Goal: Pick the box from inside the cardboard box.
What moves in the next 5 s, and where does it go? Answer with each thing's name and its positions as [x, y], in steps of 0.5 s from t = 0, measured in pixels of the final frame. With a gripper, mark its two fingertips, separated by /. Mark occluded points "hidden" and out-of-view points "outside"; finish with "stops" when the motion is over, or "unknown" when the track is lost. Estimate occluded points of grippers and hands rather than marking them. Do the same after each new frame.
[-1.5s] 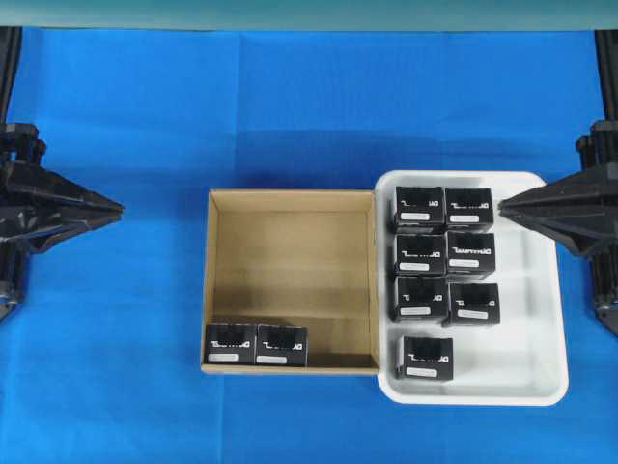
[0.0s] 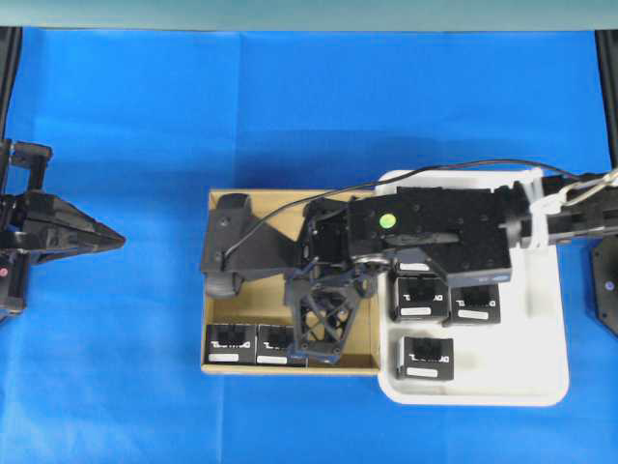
small black box: [282, 345] [282, 345] [282, 345] [282, 342] [282, 317] [284, 310] [284, 310] [284, 310] [287, 312] [287, 314] [283, 303]
robot's right gripper: [295, 303]/[296, 300] [292, 356]/[297, 288] [269, 360]/[278, 296] [274, 349]/[283, 288] [274, 318]/[282, 258] [285, 332]/[276, 268] [291, 340]/[271, 278] [287, 337]/[262, 276] [302, 347]/[275, 288] [309, 343]/[287, 294] [290, 328]/[275, 288]

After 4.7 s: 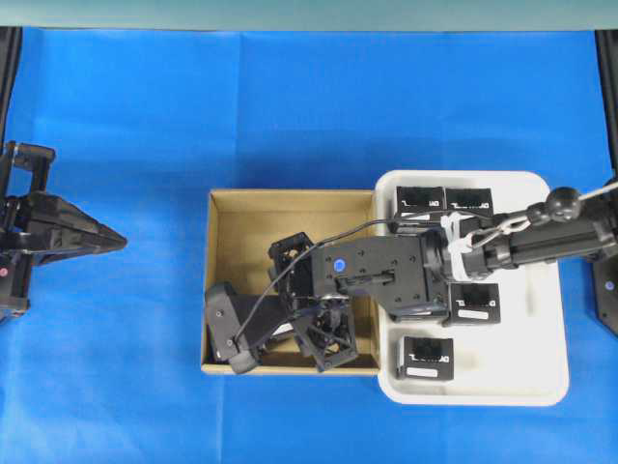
small black box: [287, 315] [286, 288] [350, 294] [419, 321] [470, 345] [486, 359] [481, 360] stops
robot's left gripper: [109, 233]/[109, 233] [108, 236]/[108, 236] [106, 239]/[106, 239] [105, 239]/[105, 239] [104, 241]/[104, 241] [104, 241]/[104, 241] [104, 241]/[104, 241] [104, 241]/[104, 241] [101, 241]/[101, 241] [76, 231]/[76, 231] [54, 221]/[54, 221]
robot's right gripper: [307, 337]/[290, 300] [293, 305]/[280, 262] [371, 306]/[360, 257] [468, 386]/[460, 335] [497, 390]/[491, 344] [494, 386]/[488, 343] [489, 393]/[483, 342] [478, 400]/[474, 332] [459, 372]/[457, 298] [483, 355]/[464, 275] [506, 339]/[476, 254]

